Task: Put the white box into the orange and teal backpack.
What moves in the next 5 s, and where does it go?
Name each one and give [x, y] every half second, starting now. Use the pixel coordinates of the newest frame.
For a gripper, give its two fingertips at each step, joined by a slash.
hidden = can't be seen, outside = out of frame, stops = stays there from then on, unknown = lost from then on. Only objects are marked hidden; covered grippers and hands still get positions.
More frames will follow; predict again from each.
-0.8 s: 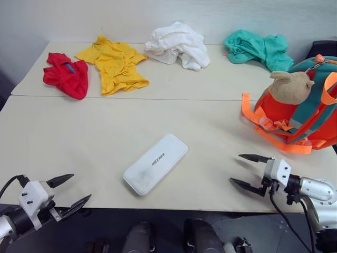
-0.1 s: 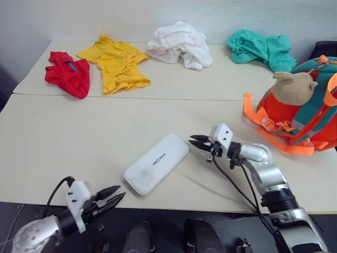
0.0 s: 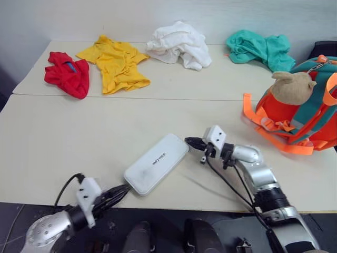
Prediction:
white box: [156, 164] [160, 160] [162, 160] [165, 159] [161, 157] [155, 153] [142, 146] [129, 144] [111, 137] [91, 130] [87, 113]
orange and teal backpack: [311, 104] [311, 104] [311, 104] [311, 104] [311, 104] [311, 104] [311, 104] [308, 102] [293, 100] [238, 101] [211, 108]
beige plush keychain: [293, 88] [293, 88] [293, 88] [293, 88] [293, 88] [293, 88] [293, 88] [289, 85] [261, 79] [190, 88] [175, 113]
left gripper: [130, 185]/[131, 187] [126, 169]/[126, 170] [128, 162]/[129, 163] [129, 155]/[131, 156] [141, 154]/[144, 154] [145, 154]/[148, 152] [131, 149]/[135, 150] [119, 147]/[123, 150] [102, 141]/[106, 144] [84, 134]/[88, 137] [79, 121]/[83, 123]
right gripper: [185, 139]/[185, 140] [191, 146]/[191, 148] [195, 150]/[195, 152] [200, 154]/[200, 155] [196, 155]/[196, 156] [207, 154]/[205, 159] [274, 155]/[256, 162] [295, 127]/[271, 132] [256, 104]/[239, 108] [204, 120]/[190, 126] [199, 135]/[190, 144]

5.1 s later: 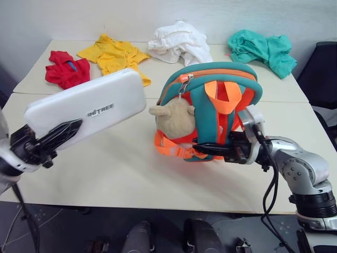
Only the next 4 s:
white box: [86, 109] [129, 111] [164, 110] hidden hidden hidden hidden hidden hidden
beige plush keychain: [175, 118] [175, 124] [171, 125] [157, 121] [158, 103] [164, 90] [161, 96] [151, 121] [141, 135]
left gripper: [78, 118]/[83, 120] [116, 116]/[121, 121] [153, 108]/[157, 117] [168, 100]/[170, 110] [156, 98]/[159, 120] [158, 89]/[165, 111] [159, 95]/[167, 109] [147, 119]/[156, 132] [127, 137]/[137, 152]
right gripper: [201, 138]/[192, 147] [200, 142]/[191, 150] [199, 140]/[190, 149] [199, 140]/[189, 148] [200, 137]/[191, 145] [201, 136]/[192, 144] [202, 136]/[193, 144] [203, 136]/[194, 143] [214, 134]/[202, 147]

